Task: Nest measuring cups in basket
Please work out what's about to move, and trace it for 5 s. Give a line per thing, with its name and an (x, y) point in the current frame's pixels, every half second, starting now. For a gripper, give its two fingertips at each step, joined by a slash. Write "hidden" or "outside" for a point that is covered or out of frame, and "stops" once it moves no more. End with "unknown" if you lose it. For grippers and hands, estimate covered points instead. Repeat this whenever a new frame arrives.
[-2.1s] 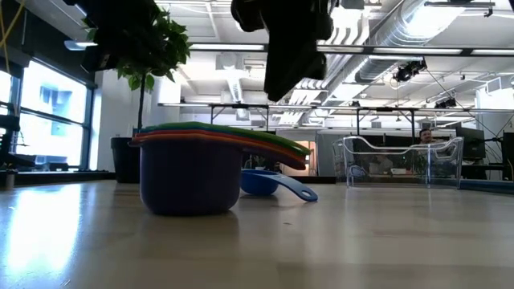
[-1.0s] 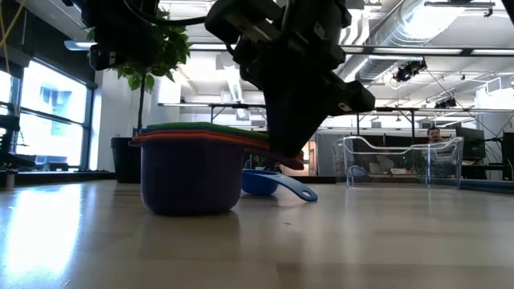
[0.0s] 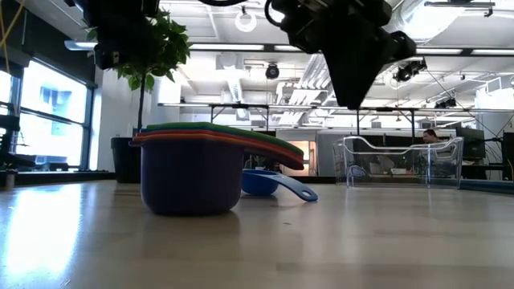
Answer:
blue measuring cup: (270, 183) (270, 183) (270, 183) (270, 183) (270, 183) (269, 183) (268, 183) (266, 177) (259, 146) (251, 116) (227, 80)
robot's left gripper: (157, 60)/(158, 52) (181, 43)/(180, 37) (218, 8)/(217, 1) (244, 35)/(242, 32) (254, 97)/(249, 97) (253, 148)/(246, 150) (254, 168)/(244, 173) (251, 178)/(245, 182) (248, 173)/(248, 173) (236, 112)/(236, 111) (219, 66)/(219, 65)
robot's right gripper: (344, 108)/(351, 111) (331, 77)/(336, 80) (330, 57)/(335, 60) (334, 69)/(339, 71) (333, 73)/(338, 74) (333, 73)/(338, 74) (333, 73)/(337, 74) (332, 73)/(337, 74) (330, 73)/(335, 74) (330, 73)/(335, 74) (335, 79)/(340, 80)

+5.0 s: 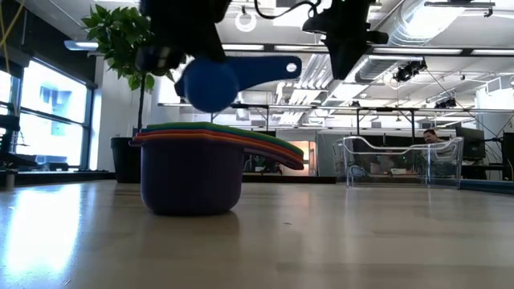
blue measuring cup: (227, 80) (206, 45) (206, 76) (207, 96) (208, 104) (207, 133) stops
robot's left gripper: (219, 66)/(219, 65) (205, 28)/(205, 28) (217, 50)/(217, 49) (209, 84)/(210, 83) (208, 91)/(210, 89) (205, 94)/(212, 87) (218, 68)/(224, 58) outside outside outside outside
robot's right gripper: (335, 79)/(340, 80) (336, 81)/(340, 81) (334, 81)/(338, 81) (332, 80)/(336, 81) (331, 80)/(336, 81) (331, 80)/(336, 81) (334, 79)/(338, 81) (349, 59)/(353, 62) (397, 20)/(402, 26) (480, 13)/(489, 16) outside

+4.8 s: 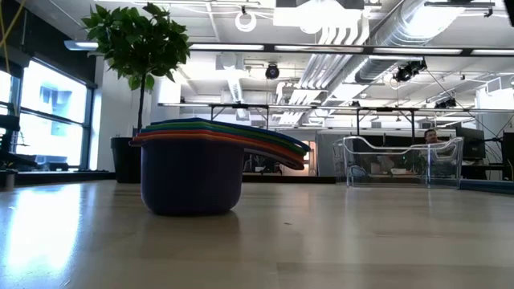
yellow measuring cup: hidden hidden hidden hidden hidden hidden hidden (446, 101) (362, 88) (284, 64) (243, 32)
robot's right gripper: outside outside outside outside outside outside outside (475, 117)/(475, 117) (345, 91)/(345, 91) (269, 66)/(269, 66) (223, 30)/(223, 30)

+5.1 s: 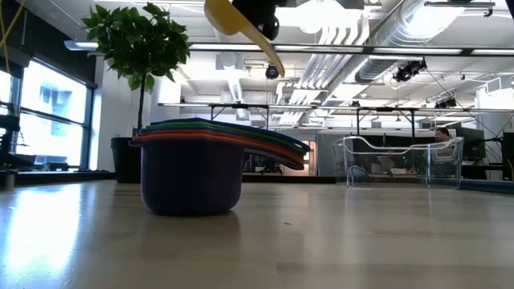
stack of nested measuring cups (purple, red, orange, green): (204, 167) (204, 167) (204, 167) (204, 167) (206, 167) (210, 167) (232, 167) (255, 166) (264, 166) stops
blue measuring cup: (208, 137) (208, 137) (208, 137) (208, 137) (210, 138) (214, 138) (237, 139) (260, 139) (269, 140) stops
yellow measuring cup: (236, 25) (267, 50) (292, 70) (292, 73) (292, 75) (292, 75) (297, 70) (302, 65) (292, 63) (273, 65) (266, 79)
robot's left gripper: outside (179, 5)/outside (150, 42)/(154, 36) (116, 79)/(123, 74) (92, 134)/(101, 133) (117, 166)/(127, 164) (169, 163)/(178, 161) (169, 148)/(178, 144) (149, 87)/(154, 84) (159, 31)/(163, 27) (161, 26)/(164, 22)
robot's right gripper: (224, 28)/(224, 28) (273, 66)/(273, 66) (277, 73)/(277, 73) (277, 76)/(277, 76) (277, 76)/(277, 76) (277, 76)/(277, 76) (277, 76)/(277, 76) (288, 77)/(288, 77) (276, 56)/(276, 56) (251, 64)/(251, 64) (251, 96)/(251, 96)

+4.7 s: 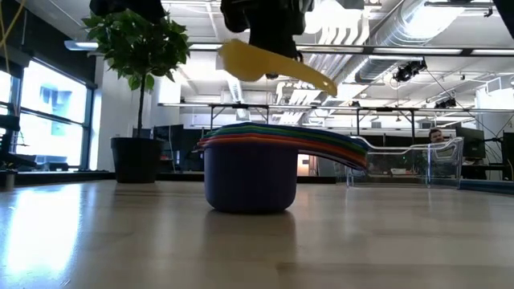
yellow measuring cup: (265, 65) (266, 88) (268, 111) (269, 133) stops
robot's left gripper: (159, 24)/(162, 19) (162, 27)/(165, 23) (162, 27)/(166, 23) (163, 27)/(166, 23) (161, 25)/(163, 21) (148, 5)/outside outside (133, 17)/(127, 9) (121, 41)/(115, 34) (112, 68)/(104, 63) (114, 30)/(107, 24)
robot's right gripper: (249, 75)/(249, 75) (251, 101)/(251, 101) (256, 112)/(256, 112) (252, 112)/(253, 118) (258, 100)/(261, 108) (259, 63)/(265, 72) (249, 37)/(256, 47) (245, 33)/(254, 43) stops

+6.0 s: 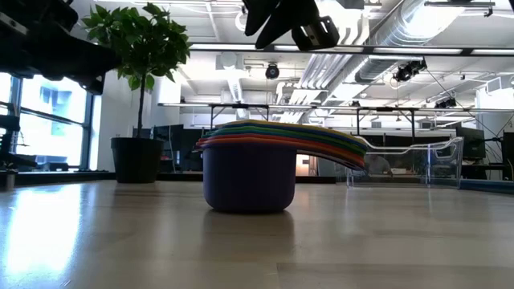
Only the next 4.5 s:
robot's right gripper: (250, 36)/(258, 46) (251, 34)/(258, 44) (248, 26)/(261, 51) (249, 21)/(260, 56) (306, 44)/(295, 72) (311, 56)/(298, 77) (306, 97)/(294, 115) (301, 110)/(295, 126) (308, 111)/(301, 130) (304, 129)/(297, 144)

